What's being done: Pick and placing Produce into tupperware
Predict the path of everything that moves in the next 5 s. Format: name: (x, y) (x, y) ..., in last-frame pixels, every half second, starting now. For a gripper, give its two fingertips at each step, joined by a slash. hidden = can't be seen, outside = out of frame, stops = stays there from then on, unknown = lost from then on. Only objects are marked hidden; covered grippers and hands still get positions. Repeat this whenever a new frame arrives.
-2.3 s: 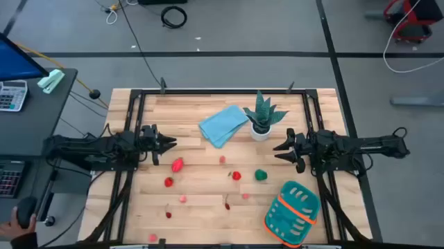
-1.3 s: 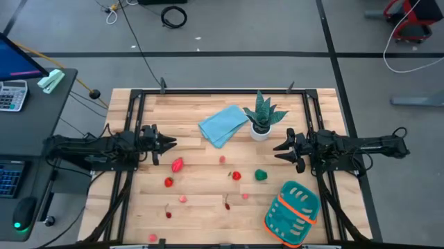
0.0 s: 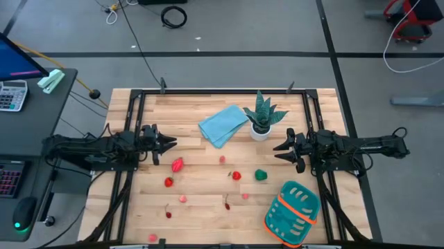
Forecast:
pink toy dragon fruit: (178, 165) (178, 165) (178, 165) (178, 165) (178, 165) (178, 165) (178, 166) (206, 171) (241, 178) (260, 193) (268, 203)
robot's left gripper: (177, 139)/(177, 143) (168, 136)/(169, 142) (165, 142)/(170, 147) (167, 153)/(174, 159) (175, 160)/(183, 167) (174, 163)/(181, 169) (178, 164)/(183, 171) (221, 156)/(222, 165) (250, 164)/(249, 175) (266, 194)/(261, 205) (273, 204)/(266, 216)
robot's right gripper: (274, 156)/(273, 150) (274, 156)/(273, 150) (274, 156)/(273, 150) (275, 155)/(273, 150) (274, 155)/(273, 150) (274, 156)/(273, 150) (274, 156)/(273, 150) (274, 156)/(273, 150) (273, 152)/(272, 146) (272, 148)/(272, 142) (272, 146)/(272, 141)

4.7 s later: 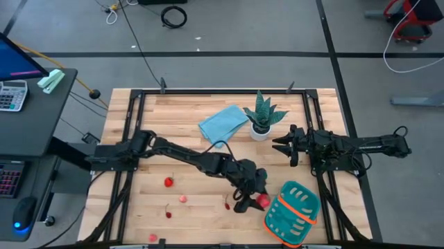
pink toy dragon fruit: (263, 201) (271, 205) (267, 223) (274, 230) (279, 225) (285, 208) (282, 213) (280, 222) (283, 227) stops
robot's left gripper: (269, 199)/(264, 210) (277, 206)/(271, 217) (275, 223)/(266, 234) (286, 230)/(277, 241) (288, 224)/(280, 235) (293, 205)/(286, 215) (290, 213)/(282, 224) (290, 209)/(282, 220) (281, 169)/(275, 181) (242, 136)/(236, 146) (219, 110)/(216, 122)
robot's right gripper: (272, 146)/(272, 141) (272, 143)/(272, 138) (271, 140)/(272, 136) (271, 141)/(272, 137) (271, 141)/(272, 137) (271, 141)/(272, 137) (271, 141)/(272, 137) (271, 141)/(272, 137) (271, 140)/(272, 136) (274, 136)/(273, 132) (270, 140)/(268, 136)

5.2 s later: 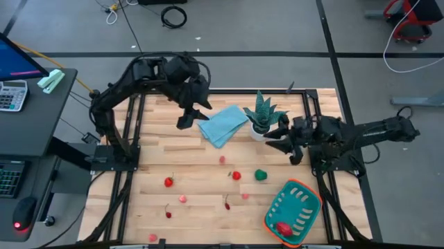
robot's left gripper: (211, 109)/(209, 119) (206, 116)/(206, 124) (206, 118)/(205, 126) (203, 108)/(202, 117) (203, 108)/(203, 117) (203, 108)/(203, 117) (203, 108)/(202, 117) (203, 109)/(202, 117) (202, 109)/(202, 118) stops
robot's right gripper: (263, 145)/(261, 138) (247, 150)/(247, 143) (243, 162)/(245, 156) (256, 173)/(259, 165) (257, 180)/(260, 168) (259, 181)/(261, 169) (256, 179)/(260, 169) (255, 180)/(260, 171) (277, 195)/(284, 189) (282, 213)/(290, 205) (277, 214)/(285, 206)

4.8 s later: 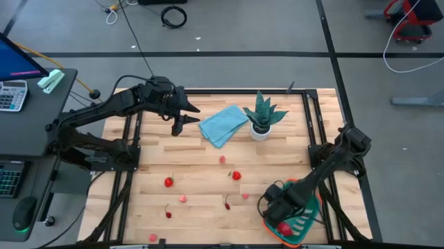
robot's left gripper: (200, 112)/(200, 120) (200, 112)/(200, 120) (198, 114)/(198, 123) (199, 117)/(198, 125) (200, 118)/(199, 126) (203, 116)/(202, 124) (200, 122)/(198, 130) stops
robot's right gripper: (278, 214)/(285, 206) (279, 217)/(287, 208) (278, 216)/(287, 208) (278, 218)/(287, 210) (283, 224)/(294, 215) (276, 221)/(284, 214) (235, 181)/(240, 171) (229, 176)/(232, 167) (228, 178)/(230, 169) (229, 177)/(231, 170) (231, 170)/(231, 170)

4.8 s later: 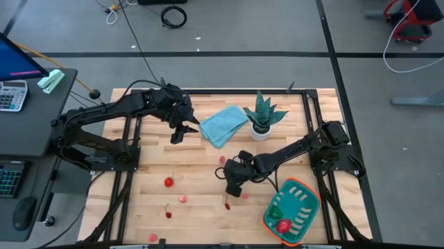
robot's left gripper: (200, 124)/(199, 131) (200, 124)/(199, 131) (200, 124)/(199, 131) (199, 124)/(199, 131) (199, 125)/(199, 131) (199, 125)/(199, 130) (190, 131)/(191, 136) (176, 156)/(179, 160) (175, 171)/(178, 175) (176, 169)/(179, 173) (172, 168)/(176, 173)
robot's right gripper: (230, 174)/(230, 173) (246, 167)/(246, 167) (273, 205)/(273, 204) (286, 201)/(286, 201) (281, 199)/(282, 198) (279, 199)/(283, 196) (266, 168)/(270, 165) (263, 137)/(267, 134) (265, 124)/(269, 121) (268, 111)/(272, 109) (267, 114)/(271, 112)

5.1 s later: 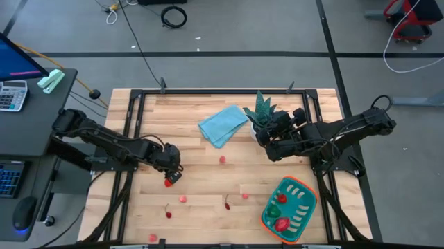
small red toy tomato: (169, 182) (169, 182) (169, 182) (196, 169) (224, 161) (245, 181) (265, 201) (272, 214) (271, 219) stops
robot's left gripper: (172, 167)/(176, 172) (171, 173)/(175, 178) (177, 177)/(178, 178) (197, 171)/(197, 171) (227, 158)/(227, 158) (253, 185)/(252, 185) (277, 208)/(277, 208) (277, 208)/(275, 212) (270, 200)/(267, 205) (217, 152)/(217, 155) (192, 121)/(193, 124)
robot's right gripper: (267, 115)/(270, 113) (267, 115)/(271, 112) (267, 115)/(270, 113) (260, 132)/(263, 129) (263, 141)/(265, 138) (264, 140)/(266, 138) (264, 140)/(266, 137) (264, 140)/(266, 137) (268, 138)/(270, 135) (266, 156)/(268, 153) (251, 160)/(253, 156)

